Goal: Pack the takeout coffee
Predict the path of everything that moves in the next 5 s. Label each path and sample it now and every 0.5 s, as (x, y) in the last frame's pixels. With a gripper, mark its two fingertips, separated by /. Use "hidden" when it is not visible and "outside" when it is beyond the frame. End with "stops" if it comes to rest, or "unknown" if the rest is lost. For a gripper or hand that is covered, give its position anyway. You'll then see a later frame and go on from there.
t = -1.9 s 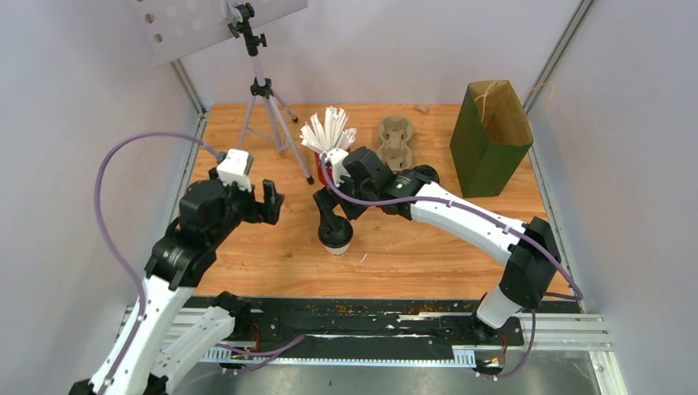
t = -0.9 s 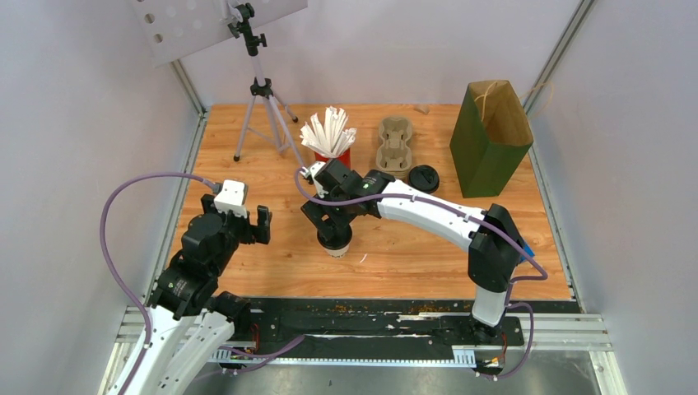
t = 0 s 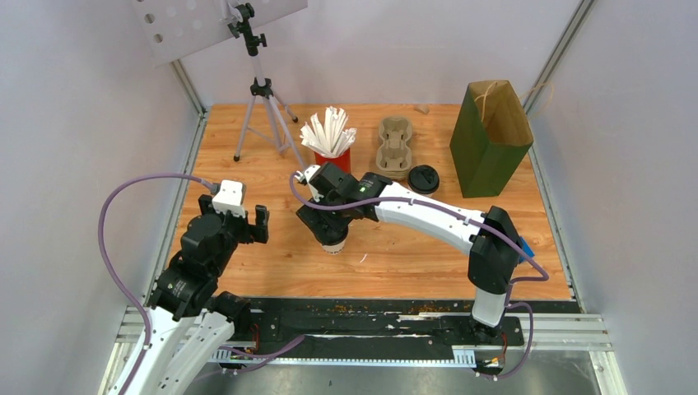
white coffee cup with black lid: (334, 234) (334, 234) (334, 234) (334, 234) (358, 220) (382, 206) (396, 196) stops
robot's left gripper: (233, 205)/(266, 212) (232, 205)/(266, 211) (231, 205)/(265, 211) (231, 205)/(265, 211) (230, 205)/(264, 211) (230, 205)/(264, 211) (231, 206)/(265, 211) (232, 206)/(266, 212) (237, 206)/(270, 213) (255, 212)/(285, 222) (258, 212)/(288, 224)
robot's right gripper: (319, 237)/(342, 214) (318, 237)/(341, 214) (321, 236)/(341, 216) (320, 236)/(340, 217) (340, 227)/(360, 209) (374, 201)/(397, 188) (384, 194)/(408, 183) (382, 196)/(409, 183) (388, 172)/(418, 157) (458, 123)/(496, 116) (474, 117)/(508, 114)

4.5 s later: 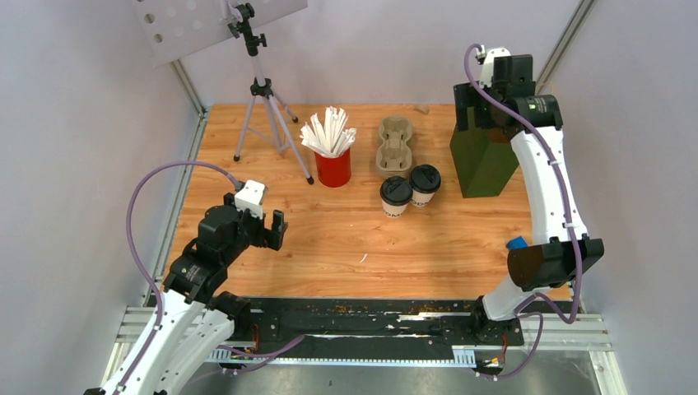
green paper bag: (490, 137) (490, 137) (490, 137) (490, 137) (495, 114) (508, 76) (399, 127) (353, 190) (342, 207) (335, 218) (336, 222)
robot's left gripper: (256, 212)/(285, 223) (258, 212)/(288, 224) (258, 212)/(288, 224) (259, 213)/(288, 224) (259, 213)/(288, 224) (248, 204)/(280, 211) (225, 191)/(261, 194) (221, 194)/(258, 194) (230, 183)/(266, 179) (244, 192)/(276, 190) (262, 198)/(290, 199)
robot's right gripper: (462, 121)/(500, 115) (474, 117)/(507, 113) (475, 119)/(489, 117) (483, 115)/(484, 115) (513, 91)/(514, 91) (521, 73)/(522, 72) (427, 121)/(428, 120) (367, 187)/(367, 186) (345, 207)/(345, 206) (333, 221)/(333, 219) (334, 232)/(337, 205)

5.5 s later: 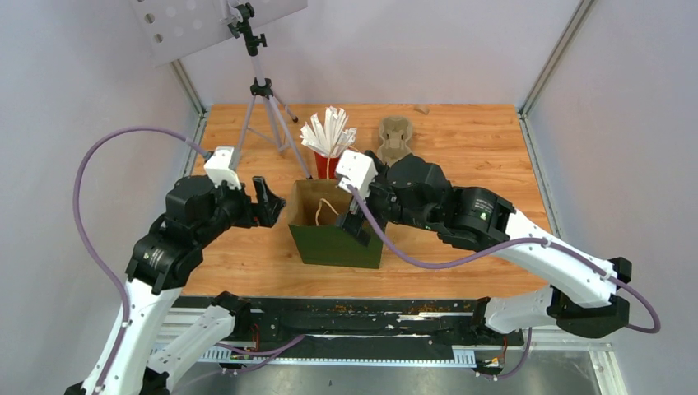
brown pulp cup carrier: (394, 146) (394, 146) (394, 146) (394, 146) (394, 146) (394, 146) (394, 146) (394, 145) (395, 143) (395, 137) (397, 130)
robot's left gripper: (252, 198)/(283, 200) (247, 209)/(278, 213) (253, 209)/(283, 212) (251, 211)/(281, 214) (248, 212)/(279, 216) stops
robot's right gripper: (338, 223)/(356, 182) (402, 129)/(439, 118) (399, 129)/(420, 126) (391, 138)/(402, 137) (390, 133)/(401, 133) (391, 135)/(403, 134) (391, 141)/(403, 141) (392, 139)/(401, 139) (392, 139)/(401, 139) (391, 133)/(400, 132) (393, 123)/(402, 123)

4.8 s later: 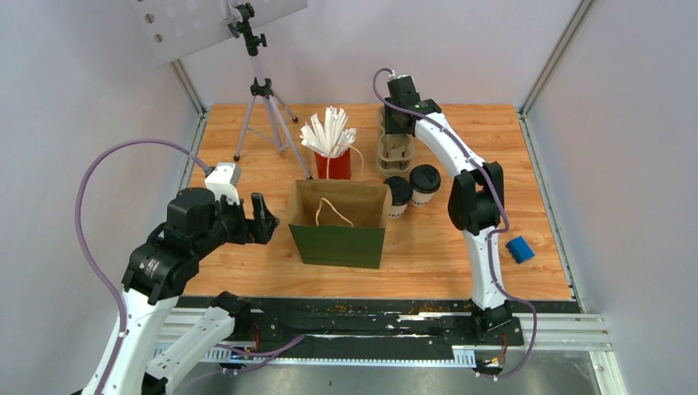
green paper bag: (338, 223) (338, 223) (338, 223) (338, 223) (338, 223) (338, 223) (341, 225) (343, 230) (345, 236) stops
brown pulp cup carrier: (396, 133) (400, 122) (399, 117) (374, 139) (348, 160) (340, 178) (341, 193) (342, 207) (343, 216) (344, 222) (345, 225)
robot's left gripper: (247, 216)/(278, 219) (250, 212)/(279, 214) (253, 207)/(279, 206) (271, 202)/(292, 200) (281, 205)/(295, 203) (290, 200)/(293, 199) (297, 200)/(297, 200) (302, 202)/(302, 202) (298, 210)/(298, 210) (295, 213)/(300, 213) (297, 214)/(303, 214)
robot's right gripper: (392, 129)/(401, 129) (401, 100)/(411, 99) (399, 117)/(409, 114) (372, 152)/(380, 142) (340, 167)/(345, 156) (335, 181)/(339, 170) (335, 198)/(337, 186) (343, 216)/(344, 204) (344, 220)/(346, 209) (344, 231)/(346, 219) (341, 233)/(344, 222)

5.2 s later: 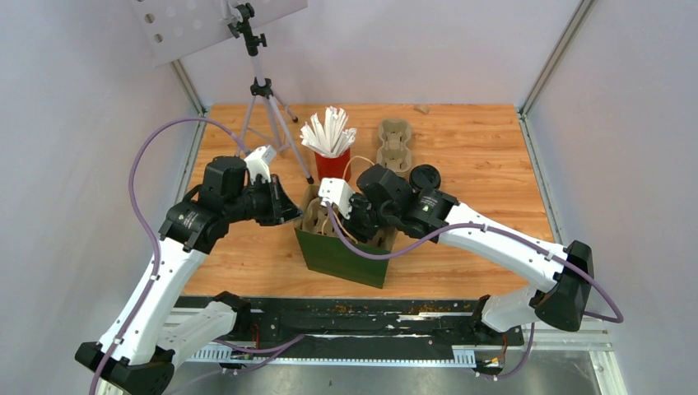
green paper bag: (346, 239) (345, 238) (344, 241) (346, 244) (357, 263) (355, 265) (349, 249) (345, 251) (342, 252) (342, 249) (343, 236)
brown pulp cup carrier: (345, 226) (346, 229) (345, 236) (345, 237) hidden hidden hidden (344, 262) (344, 262) (344, 258) (344, 245)
robot's left gripper: (302, 213)/(302, 213) (303, 217)/(303, 217) (296, 223)/(299, 222) (286, 220)/(301, 220) (294, 206)/(309, 207) (297, 192)/(314, 192) (282, 187)/(303, 186) (300, 182)/(319, 184) (306, 187)/(321, 190) (321, 191)/(321, 191) (313, 191)/(313, 191)
robot's right gripper: (342, 232)/(345, 221) (345, 240)/(348, 230) (346, 251)/(350, 236) (343, 243)/(350, 222) (341, 227)/(352, 206) (344, 229)/(353, 209) (328, 223)/(336, 203) (329, 228)/(336, 209) (328, 230)/(335, 211) (330, 231)/(336, 211) (336, 223)/(344, 204)

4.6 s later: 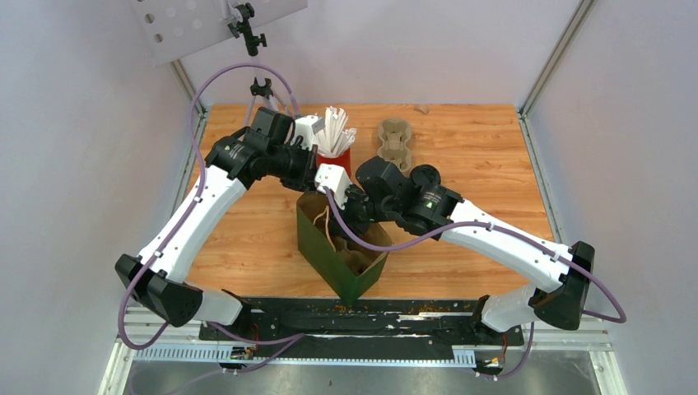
green paper bag: (342, 248) (344, 231) (339, 223) (336, 211) (335, 204) (334, 202) (334, 212) (331, 219) (329, 220) (330, 215) (339, 208)
brown pulp cup carrier: (344, 256) (345, 240) (340, 233) (336, 220) (335, 211) (334, 208) (330, 218) (328, 225) (328, 226) (330, 218) (337, 208)
robot's left gripper: (321, 188)/(321, 188) (312, 189)/(312, 189) (303, 184)/(303, 184) (295, 181)/(295, 181) (295, 184)/(295, 184) (295, 183)/(295, 183) (283, 195)/(294, 197) (277, 210)/(293, 209) (274, 229)/(286, 226) (287, 210)/(287, 210) (293, 203)/(293, 203)
robot's right gripper: (330, 230)/(337, 211) (333, 216)/(341, 197) (327, 193)/(337, 174) (353, 175)/(371, 160) (369, 196)/(385, 185) (375, 197)/(379, 195) (371, 200)/(373, 199) (369, 201)/(371, 200) (369, 204)/(371, 203) (364, 194)/(371, 189) (365, 191)/(381, 181)

